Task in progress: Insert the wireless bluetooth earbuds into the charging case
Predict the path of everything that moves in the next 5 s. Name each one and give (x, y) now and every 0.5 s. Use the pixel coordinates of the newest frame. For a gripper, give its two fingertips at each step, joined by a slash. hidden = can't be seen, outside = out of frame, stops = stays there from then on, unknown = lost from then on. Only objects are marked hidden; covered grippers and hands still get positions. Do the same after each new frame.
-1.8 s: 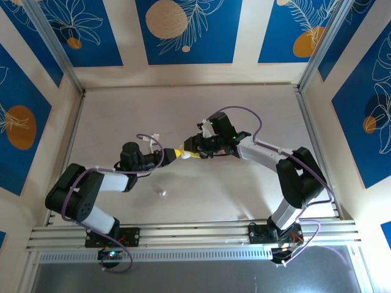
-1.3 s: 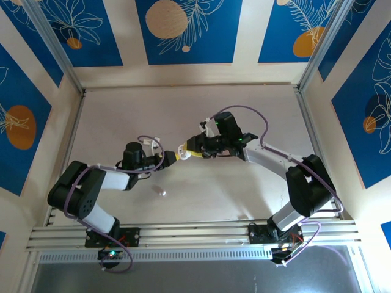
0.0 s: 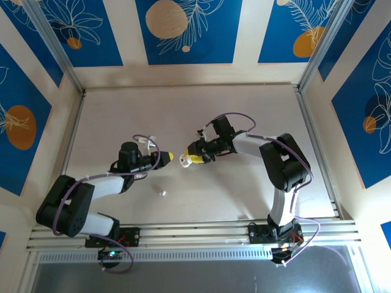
robot's left gripper: (171, 156)/(172, 155) (178, 158)/(179, 158) (182, 162)/(182, 162) (183, 162)/(183, 162) (185, 163)/(185, 163) (179, 155)/(182, 155) (157, 148)/(170, 154) (147, 150)/(162, 156) (155, 156)/(171, 159) (155, 155)/(170, 157) (150, 151)/(165, 152)
robot's right gripper: (186, 156)/(190, 159) (182, 158)/(187, 162) (181, 158)/(186, 162) (179, 158)/(187, 165) (180, 158)/(191, 164) (184, 161)/(197, 165) (192, 174)/(207, 174) (193, 185)/(211, 182) (189, 188)/(207, 183) (183, 180)/(200, 174) (190, 174)/(205, 168)

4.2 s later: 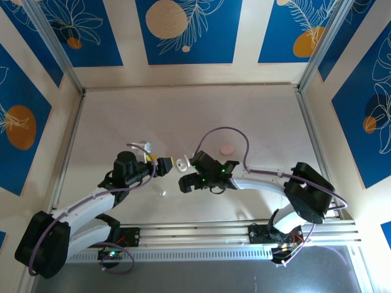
robot's left gripper: (157, 156)/(172, 159) (152, 153)/(167, 154) (149, 151)/(165, 152) (149, 151)/(164, 152) (148, 151)/(164, 152) (147, 150)/(163, 151) (140, 148)/(154, 153) (144, 151)/(160, 155) (153, 163)/(169, 164) (147, 171)/(162, 171) (152, 166)/(163, 166)
robot's right gripper: (184, 185)/(203, 179) (184, 177)/(200, 171) (192, 172)/(207, 167) (195, 168)/(209, 163) (195, 163)/(210, 158) (194, 162)/(208, 158) (201, 162)/(219, 159) (214, 172)/(232, 172) (222, 172)/(238, 175) (218, 175)/(232, 180) (205, 182)/(218, 187)

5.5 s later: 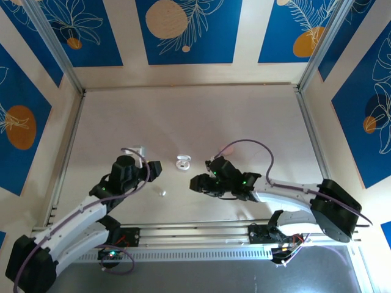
robot's left gripper: (149, 162)/(159, 162) (139, 159)/(150, 159) stops
robot's right gripper: (191, 186)/(199, 188) (176, 188)/(184, 191) (163, 189)/(170, 192) (162, 189)/(169, 192) (165, 190)/(168, 191) (162, 189)/(167, 191) (160, 189)/(165, 192) (160, 187)/(165, 190) (161, 189)/(166, 192) (161, 192)/(166, 195) (160, 192)/(164, 195)

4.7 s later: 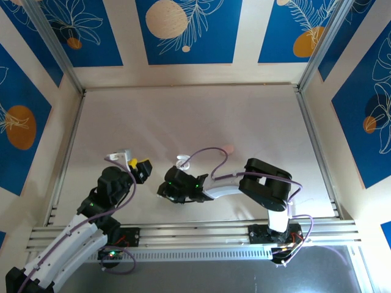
robot's left gripper: (136, 160)/(148, 159) (136, 159)/(148, 159) (136, 159)/(148, 159) (136, 159)/(148, 159) (136, 159)/(148, 159) (135, 159)/(147, 159) (136, 160)/(147, 159) (148, 163)/(166, 165) (173, 167)/(186, 175) (161, 158)/(177, 169) (142, 161)/(161, 164)
robot's right gripper: (160, 192)/(165, 195) (159, 192)/(163, 195) (159, 192)/(163, 194) (158, 192)/(161, 193) (160, 190)/(162, 191) (167, 188)/(169, 188) (191, 179)/(193, 179) (219, 172)/(221, 172) (233, 167)/(235, 166) (234, 165)/(236, 164) (218, 159)/(220, 158)

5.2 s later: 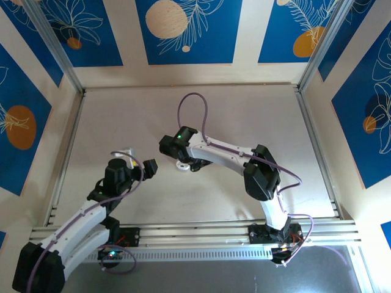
robot's left gripper: (136, 163)/(154, 161) (129, 161)/(145, 156) (130, 163)/(145, 157) (130, 163)/(145, 157) (130, 163)/(145, 157) (130, 163)/(145, 157) (130, 163)/(145, 157) (131, 162)/(147, 157) (134, 162)/(149, 158) (132, 163)/(147, 158) (127, 172)/(143, 161)
robot's right gripper: (210, 159)/(212, 158) (192, 161)/(194, 160) (185, 161)/(187, 160) (185, 162)/(187, 161) (186, 162)/(188, 161) (185, 163)/(187, 161) (184, 164)/(189, 161) (187, 164)/(193, 160) (197, 175)/(210, 171) (198, 183)/(214, 181) (191, 176)/(206, 175)

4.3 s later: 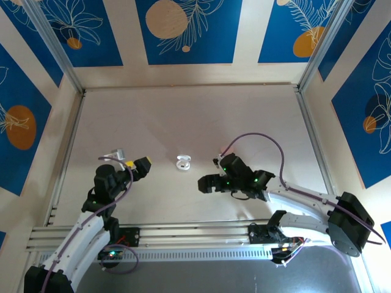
robot's left gripper: (132, 162)/(147, 157) (130, 168)/(146, 160) (123, 182)/(138, 171) (127, 176)/(144, 167) (125, 172)/(137, 165) (129, 175)/(139, 168) (133, 175)/(143, 167) (136, 175)/(146, 167) (140, 175)/(149, 166) (140, 174)/(149, 165) (132, 179)/(145, 166)
robot's right gripper: (200, 185)/(216, 182) (193, 180)/(209, 179) (193, 178)/(208, 177) (196, 176)/(213, 177) (198, 176)/(216, 176) (196, 178)/(214, 177) (196, 178)/(213, 178) (195, 180)/(213, 179) (193, 178)/(211, 177) stops

